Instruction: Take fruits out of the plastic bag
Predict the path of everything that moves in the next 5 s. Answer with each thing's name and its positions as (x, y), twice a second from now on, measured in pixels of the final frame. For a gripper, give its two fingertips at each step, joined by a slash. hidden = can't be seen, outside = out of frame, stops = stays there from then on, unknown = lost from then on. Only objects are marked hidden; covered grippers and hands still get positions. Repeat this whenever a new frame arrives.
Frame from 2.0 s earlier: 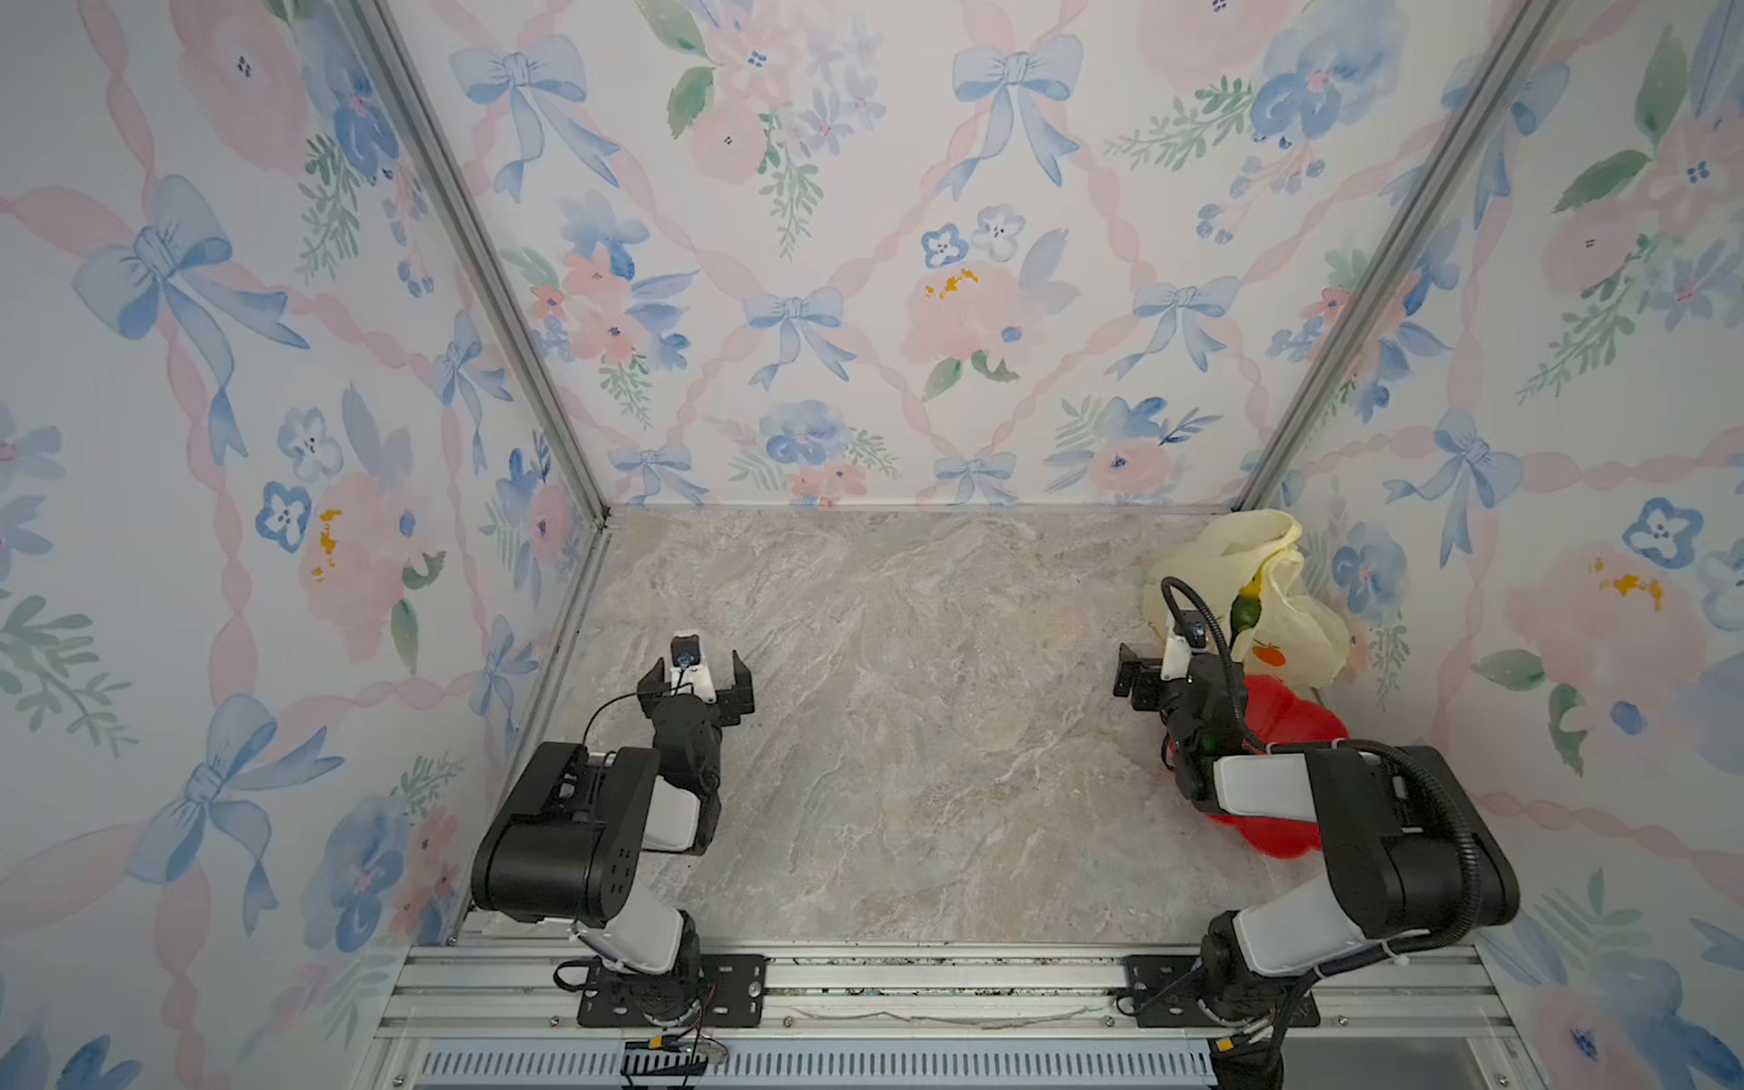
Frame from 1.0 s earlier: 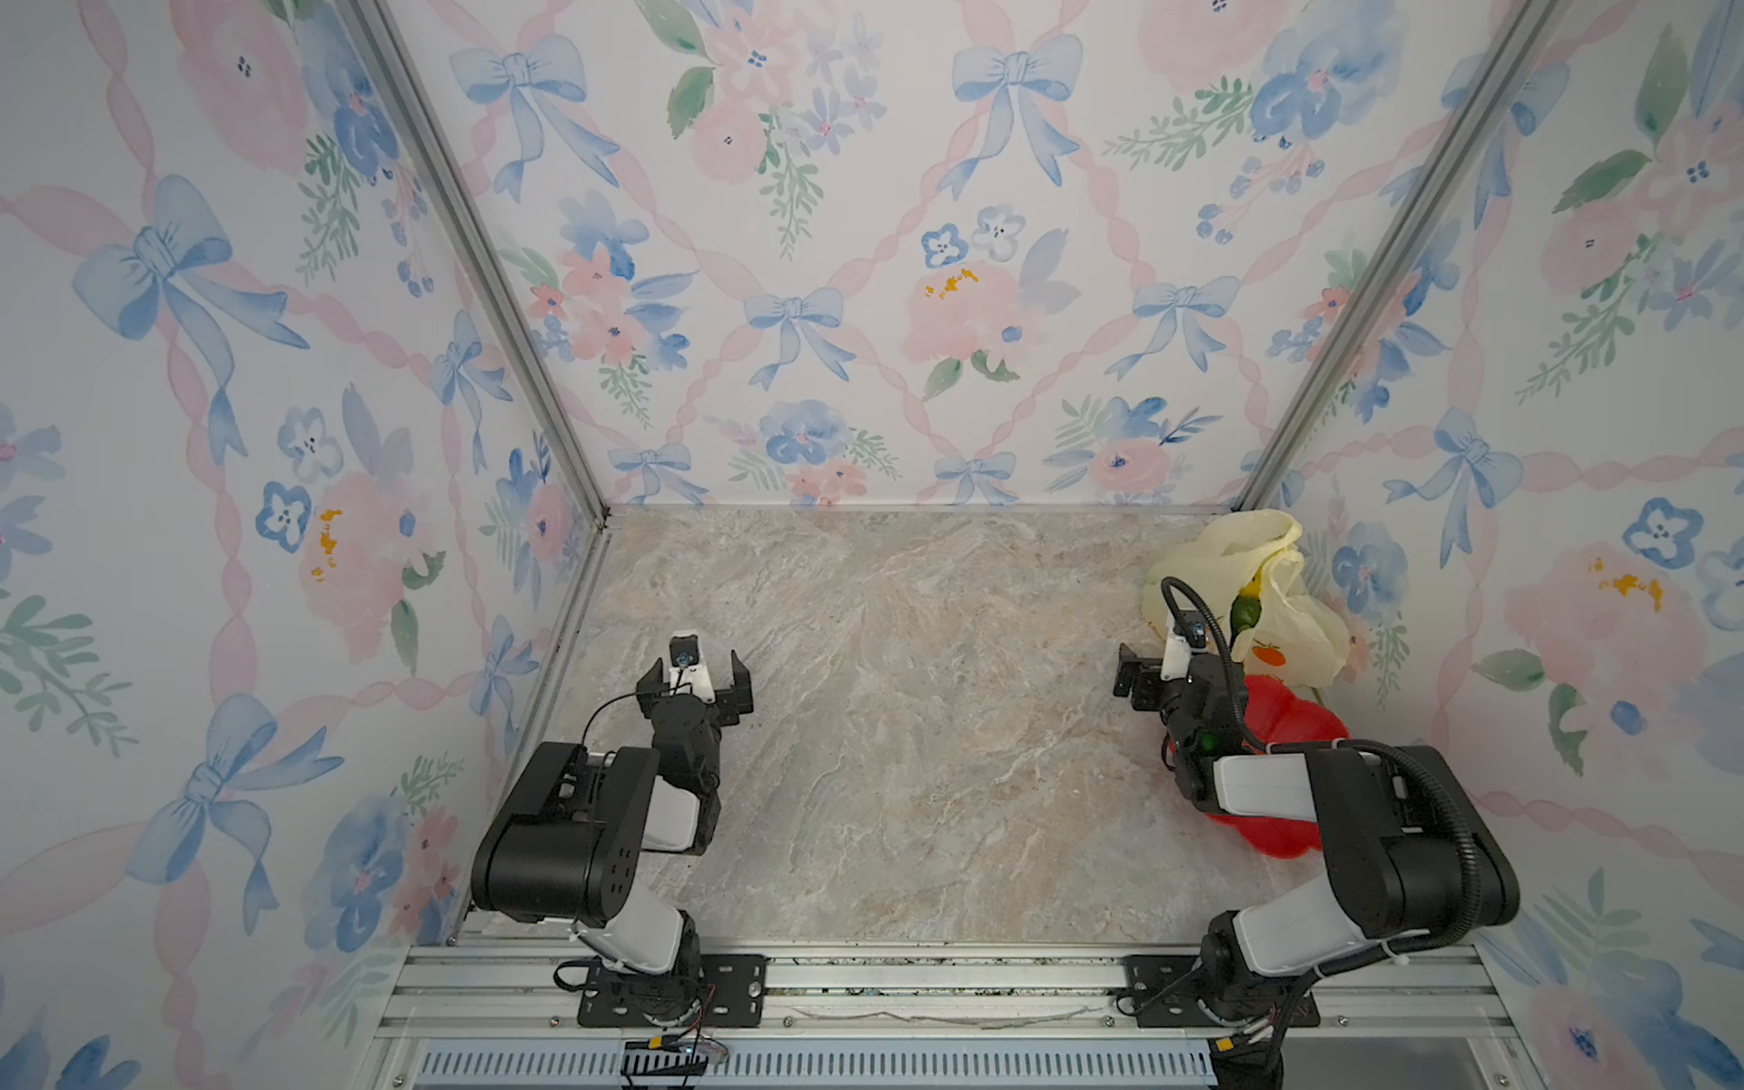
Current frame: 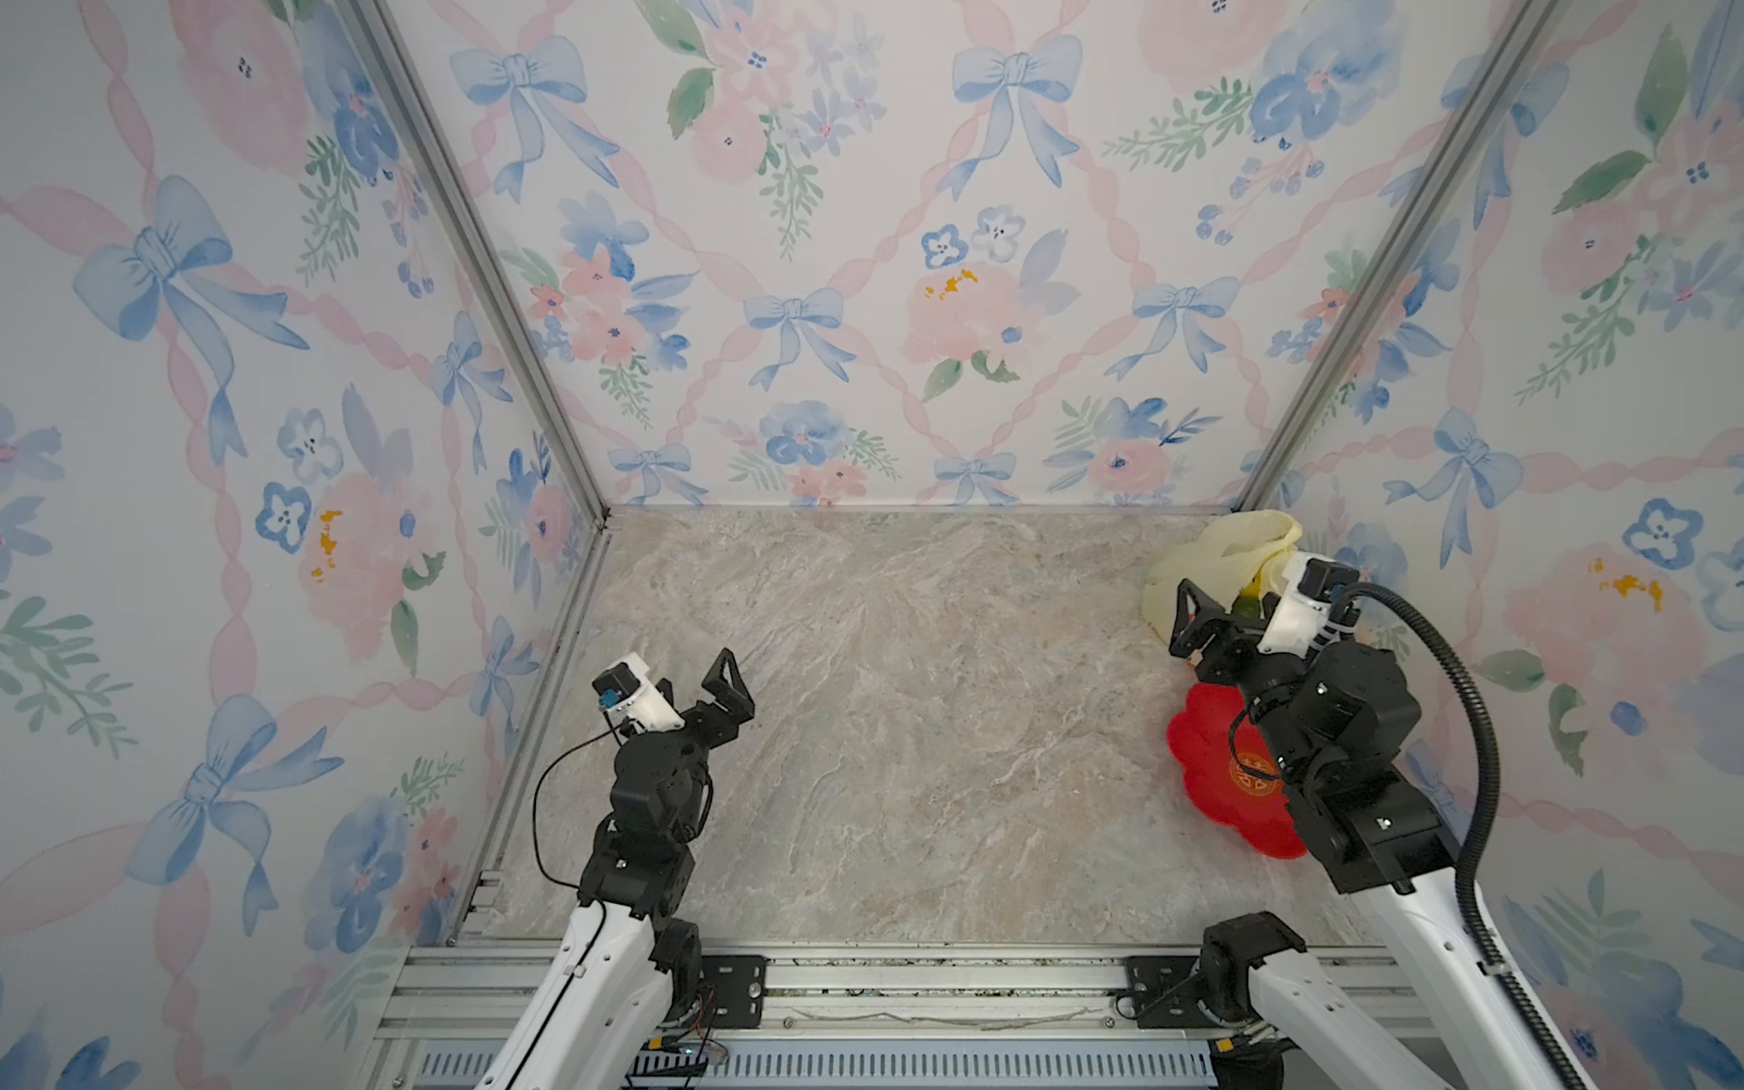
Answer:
yellow plastic bag of fruit: (1243, 599) (1243, 599) (1243, 599) (1223, 604) (1132, 620) (1041, 653) (990, 680) (983, 683) (985, 681) (1004, 681) (1008, 671)
robot's left gripper: (670, 676)/(727, 651) (802, 689)/(864, 695) (814, 701)/(875, 716) (801, 693)/(864, 707) (783, 692)/(848, 702) (767, 692)/(834, 696) (772, 690)/(839, 692) (796, 658)/(865, 659) (840, 642)/(912, 658) (939, 645)/(1007, 673) (896, 629)/(902, 629)
robot's right gripper: (1179, 583)/(1258, 595) (1236, 583)/(1314, 622) (1230, 543)/(1287, 572) (1180, 517)/(1184, 518) (1038, 519)/(1040, 518) (942, 604)/(944, 603) (983, 679)/(1046, 643) (990, 723)/(1063, 680) (1037, 686)/(1053, 681) (1075, 687)/(1078, 687) (1118, 680)/(1119, 680)

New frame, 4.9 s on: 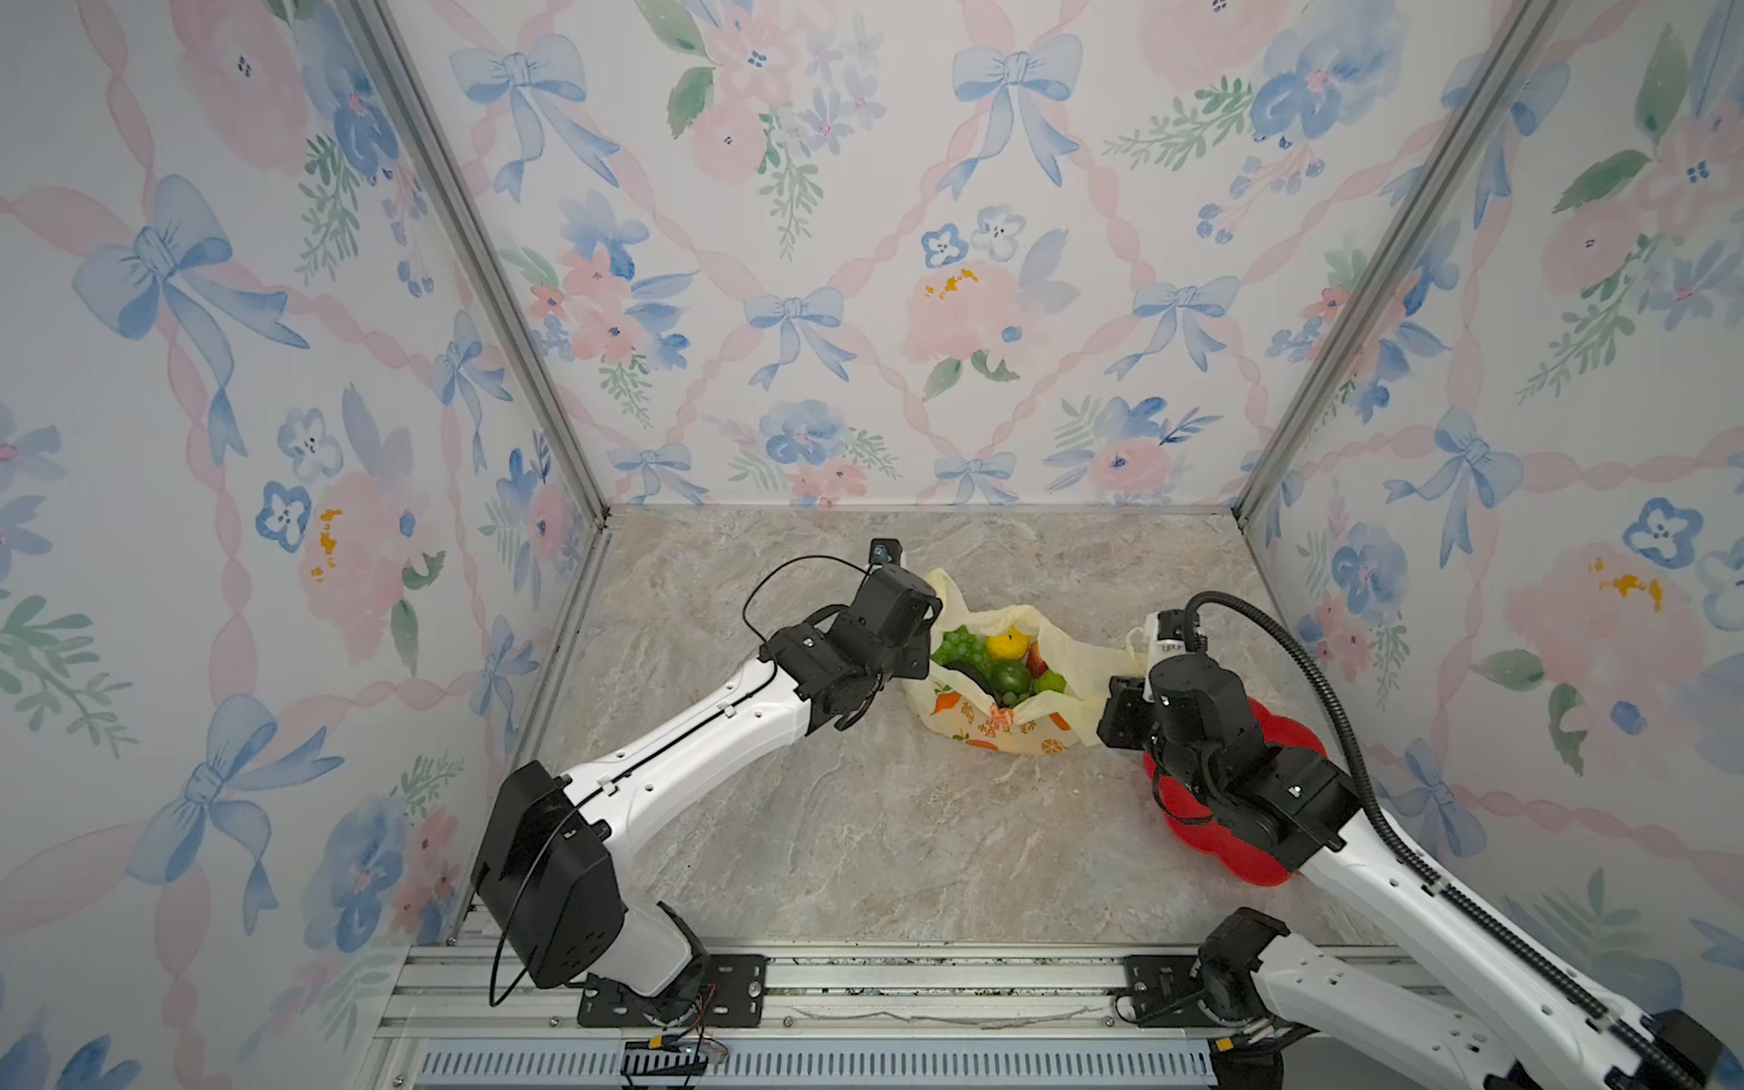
yellow plastic bag of fruit: (1011, 676) (992, 640) (981, 671) (976, 687) (976, 687) (976, 687) (988, 689) (971, 683) (950, 677) stops
robot's left gripper: (899, 629)/(911, 629) (857, 575)/(857, 575) (838, 657)/(841, 655) (809, 682)/(875, 675) (831, 661)/(902, 672) (887, 667)/(945, 684) (878, 649)/(884, 651) (858, 608)/(858, 608) (865, 644)/(865, 644) (864, 648)/(864, 648) (842, 642)/(842, 642)
robot's right gripper: (1111, 682)/(1112, 682) (1110, 607)/(1111, 607) (1085, 665)/(1086, 665) (1081, 704)/(1082, 704) (1082, 699)/(1083, 699) (1083, 699)/(1085, 699) (1095, 701)/(1097, 701) (1100, 688)/(1116, 692) (1094, 677)/(1161, 664) (976, 672)/(1037, 651) (1030, 640)/(1031, 640)

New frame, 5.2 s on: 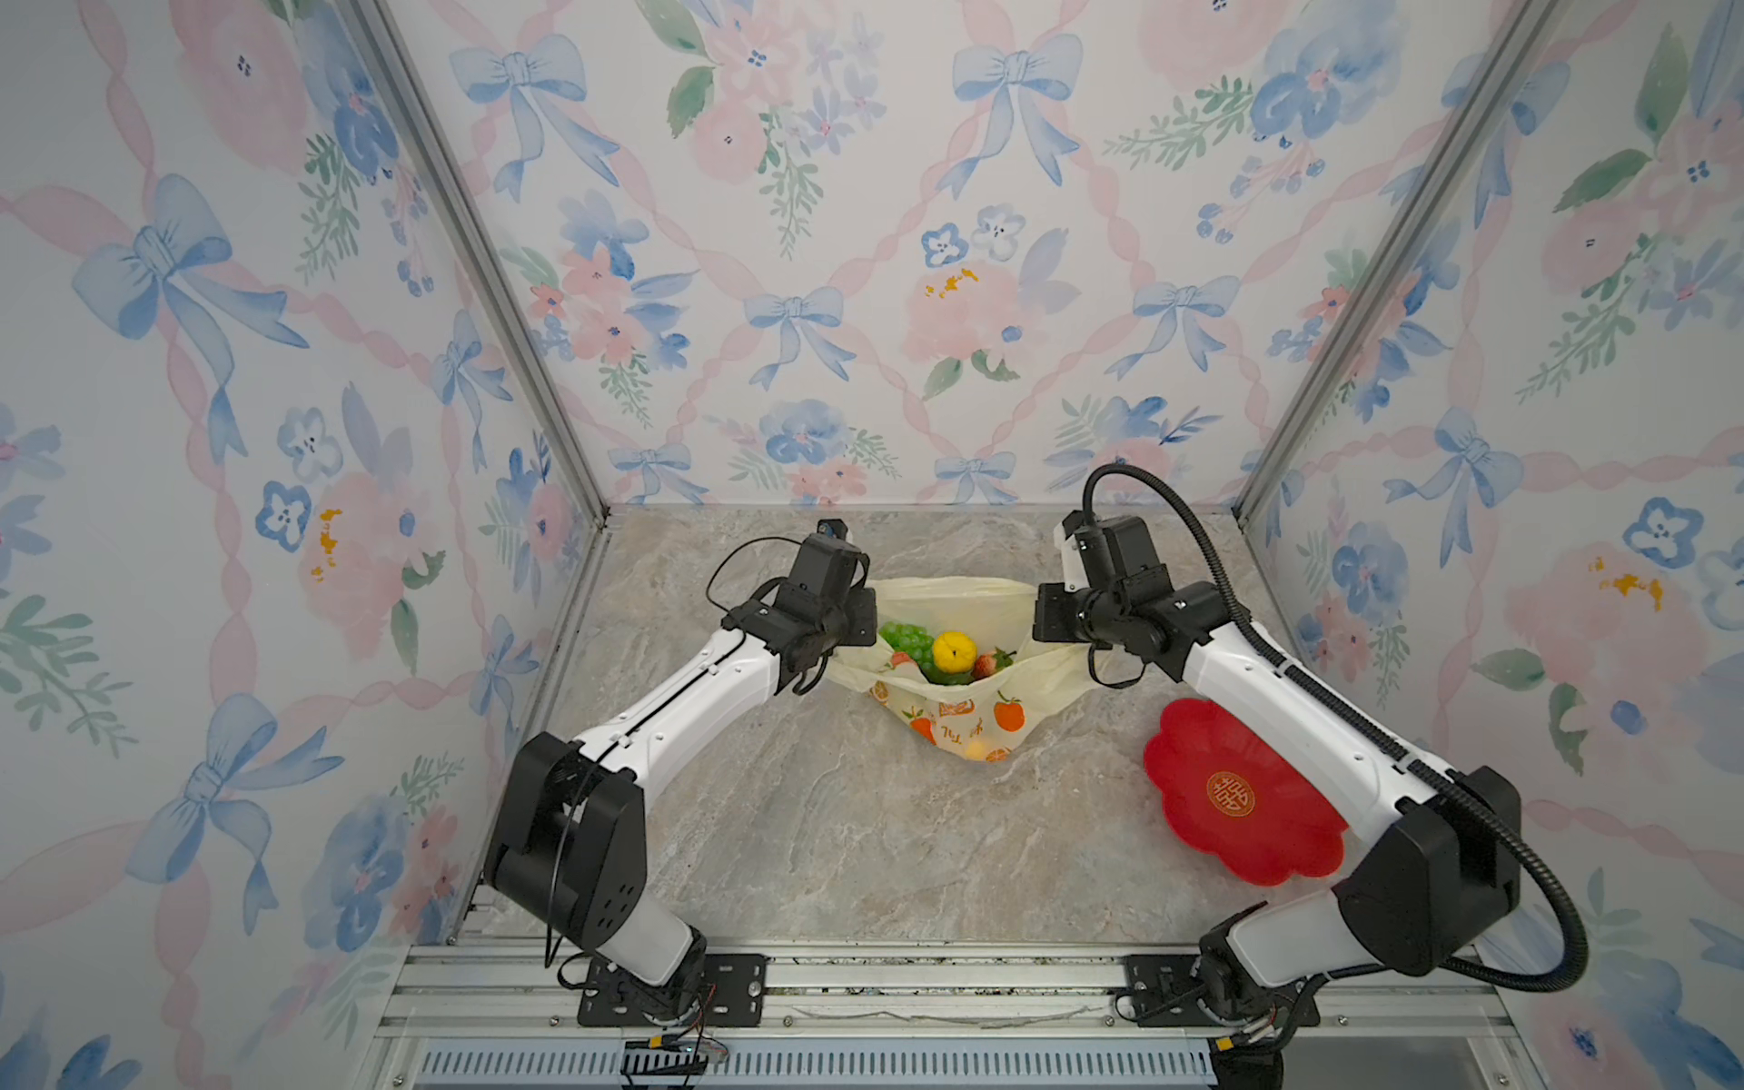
yellow plastic bag of fruit: (954, 665) (947, 680) (944, 694) (946, 704) (946, 680) (949, 670) (952, 670) (956, 668) (949, 665) stops
robot's left gripper: (855, 606)/(857, 606) (836, 605)/(900, 611) (806, 654)/(875, 650) (823, 698)/(843, 697) (820, 686)/(820, 686) (885, 712)/(885, 712) (895, 709)/(895, 709) (892, 705)/(892, 705) (873, 711)/(873, 711) (801, 689)/(801, 689) (791, 708)/(849, 708)
robot's right gripper: (1037, 610)/(1037, 610) (1015, 644)/(1016, 644) (1009, 660)/(1010, 660) (1025, 659)/(1026, 659) (1009, 578)/(1010, 579) (989, 604)/(1056, 592) (993, 653)/(1053, 635) (1021, 675)/(1089, 656) (1028, 653)/(1065, 645) (1040, 633)/(1042, 634) (1046, 666)/(1047, 666)

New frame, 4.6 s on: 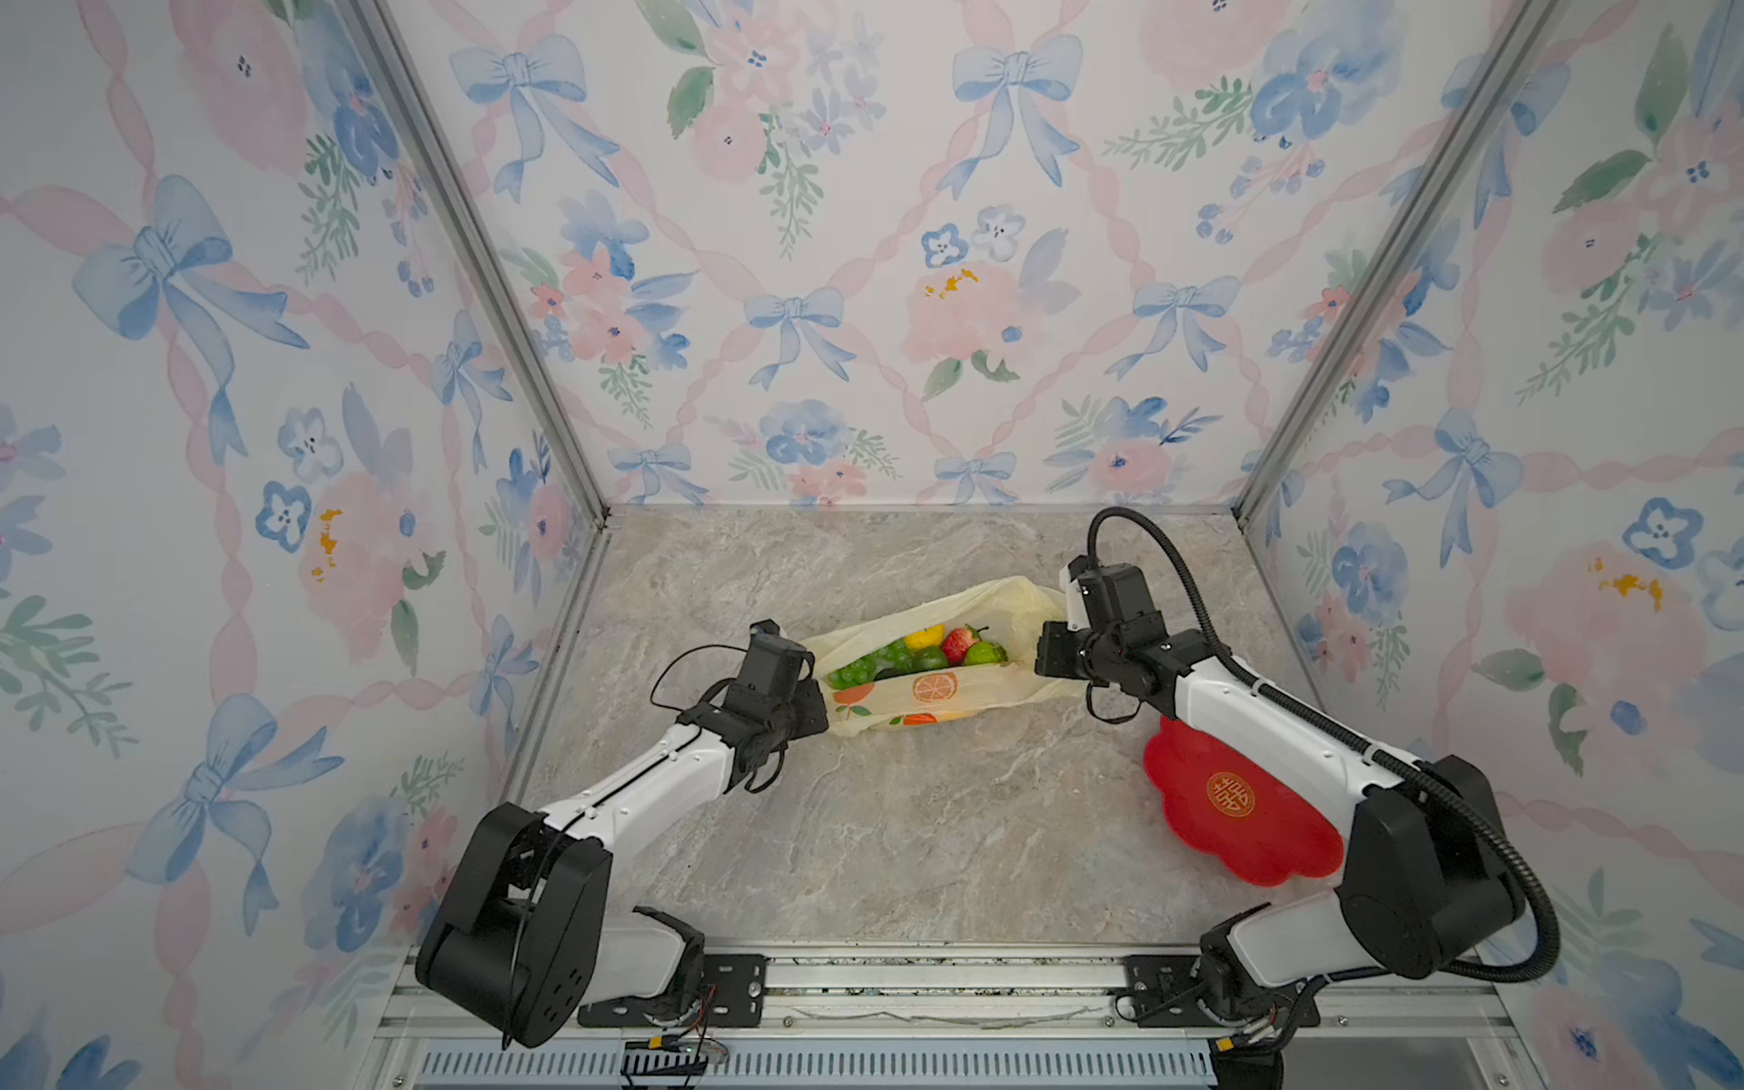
yellow plastic bag of fruit: (935, 659) (940, 670) (943, 670) (929, 674) (924, 674) (922, 675) (912, 673) (901, 671) stops
robot's left gripper: (800, 698)/(813, 695) (791, 705)/(852, 709) (827, 640)/(862, 647) (796, 615)/(839, 612) (781, 653)/(842, 644) (800, 690)/(832, 686) (783, 697)/(783, 697) (806, 723)/(806, 723) (831, 735)/(831, 735) (804, 749)/(848, 746) (816, 696)/(887, 698)
robot's right gripper: (1039, 644)/(1040, 644) (1047, 668)/(1048, 668) (1050, 672)/(1051, 672) (1045, 688)/(1046, 688) (1022, 702)/(1023, 702) (1022, 706)/(1023, 706) (1026, 673)/(1027, 674) (978, 630)/(1007, 646) (966, 658)/(1024, 660) (991, 674)/(995, 674) (1002, 671)/(1004, 671)

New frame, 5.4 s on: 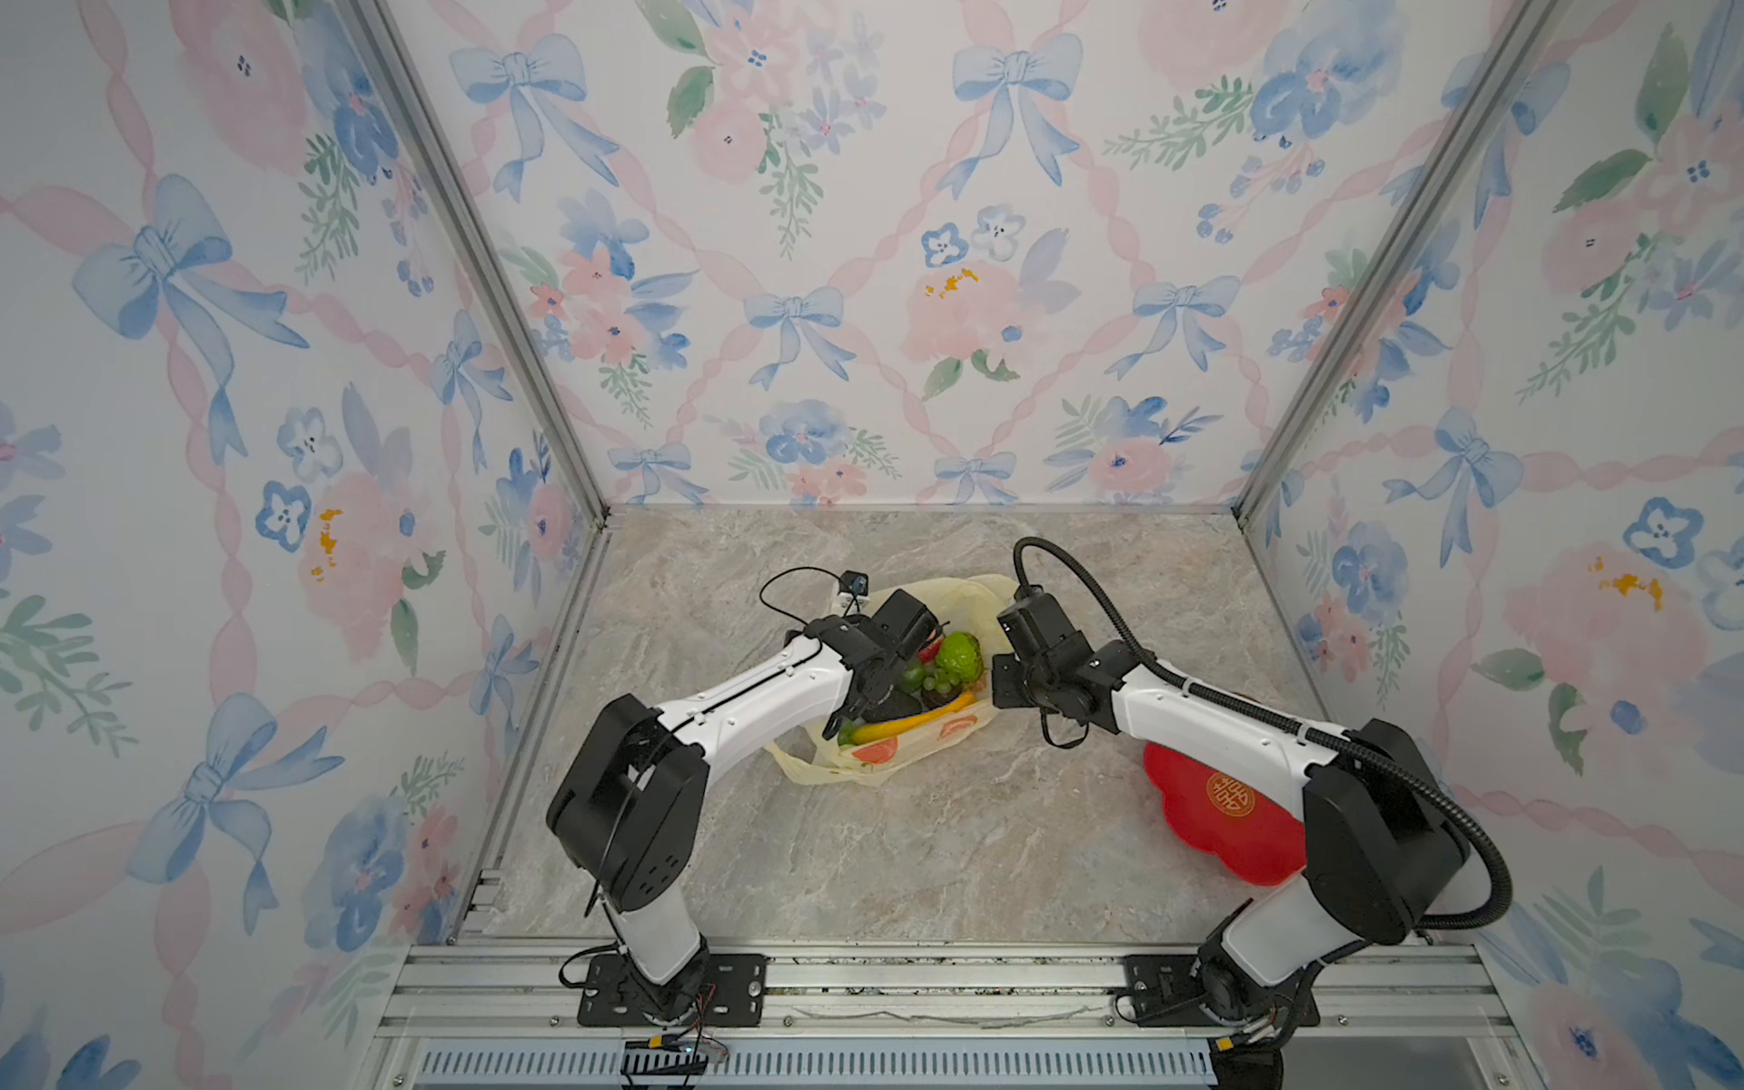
yellow plastic bag of fruit: (891, 679) (892, 687) (897, 689) (903, 689) (906, 691) (901, 696) (870, 689) (857, 681) stops
robot's left gripper: (791, 655)/(850, 660) (748, 678)/(752, 677) (810, 638)/(813, 637) (775, 639)/(835, 632) (813, 681)/(865, 678) (794, 714)/(800, 713) (747, 696)/(747, 696) (761, 700)/(761, 700) (770, 700)/(770, 700) (780, 699)/(780, 699) (788, 697)/(789, 697)
robot's right gripper: (1009, 676)/(1010, 676) (1034, 700)/(1035, 701) (1001, 720)/(1002, 720) (998, 703)/(1045, 691) (960, 661)/(1012, 636) (998, 642)/(1007, 639) (964, 650)/(965, 650) (914, 614)/(936, 615) (931, 627)/(984, 621) (932, 665)/(962, 662) (936, 679)/(950, 678)

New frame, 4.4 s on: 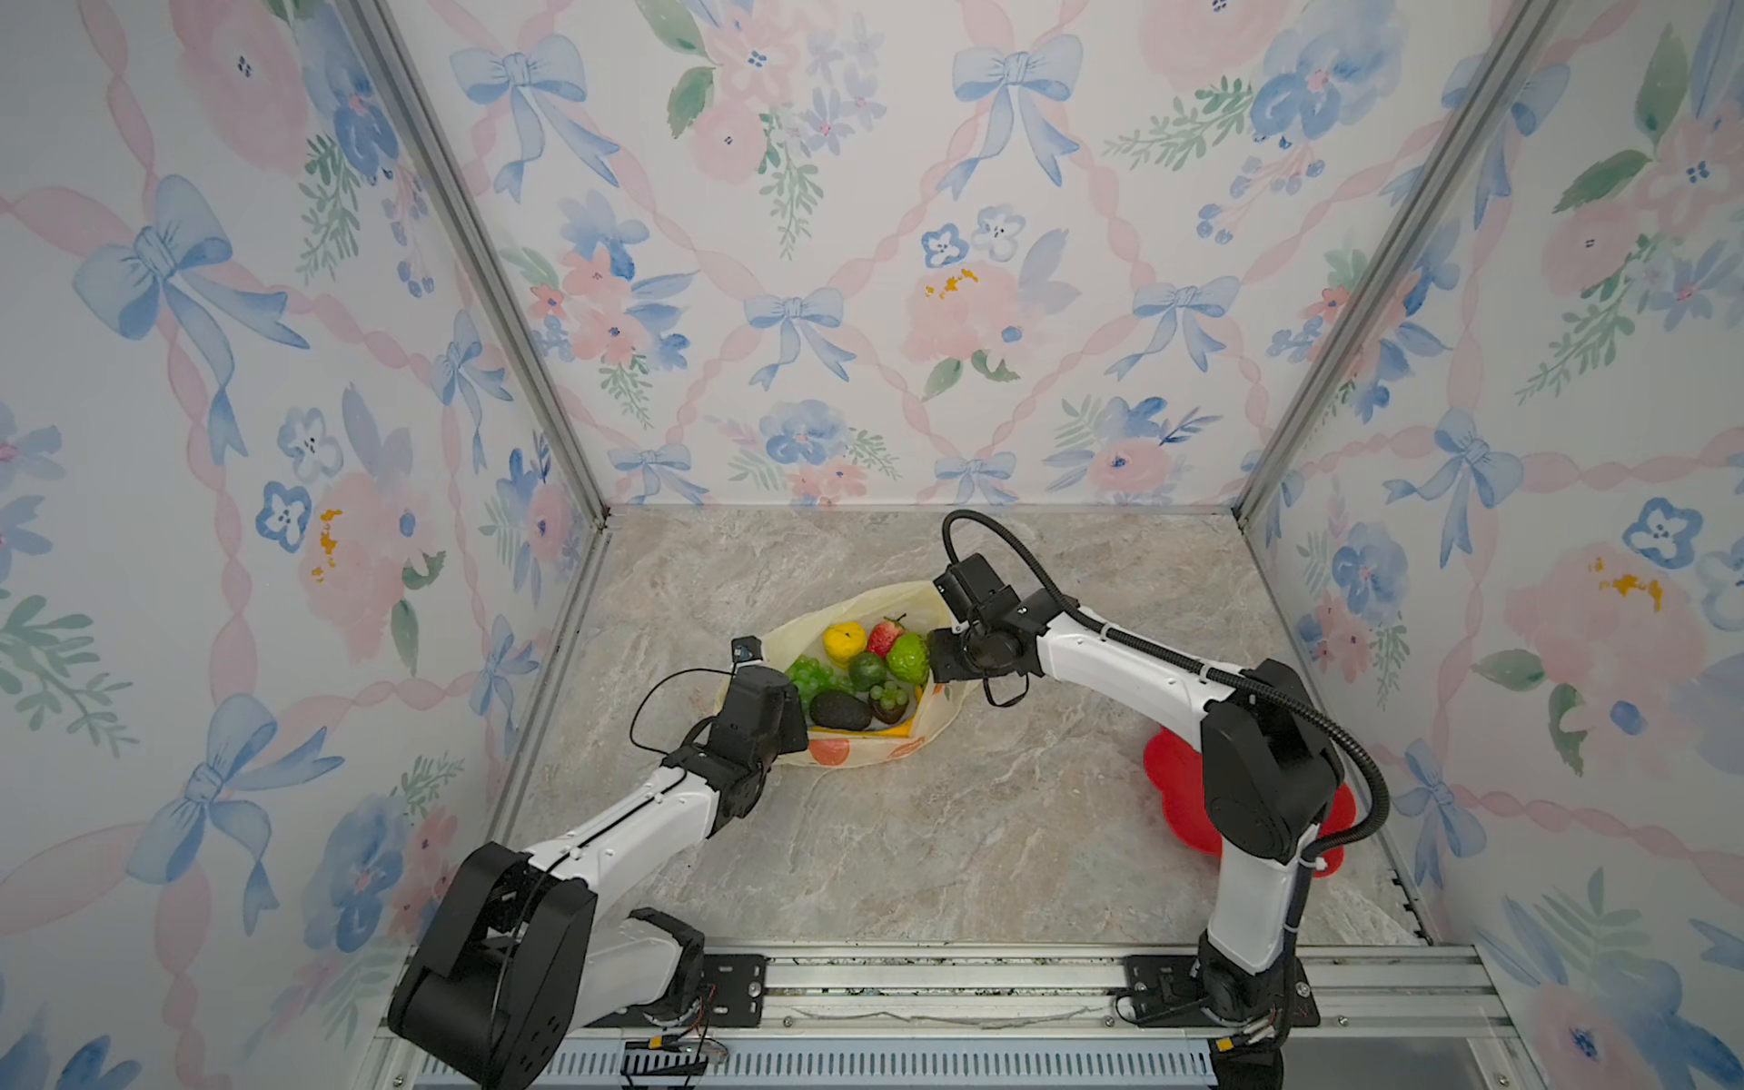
robot's left gripper: (780, 699)/(780, 699) (789, 699)/(789, 698) (770, 712)/(776, 710) (746, 707)/(806, 695) (774, 659)/(812, 655) (757, 657)/(763, 655) (745, 670)/(799, 657) (766, 718)/(786, 712) (751, 729)/(751, 729) (776, 729)/(777, 729) (780, 728)/(780, 728)
robot's right gripper: (929, 663)/(964, 659) (931, 677)/(953, 674) (983, 687)/(984, 687) (990, 681)/(991, 681) (998, 690)/(999, 690) (992, 711)/(993, 711) (964, 723)/(965, 723) (960, 734)/(961, 734) (929, 701)/(929, 701) (953, 692)/(954, 692) (946, 676)/(978, 681)

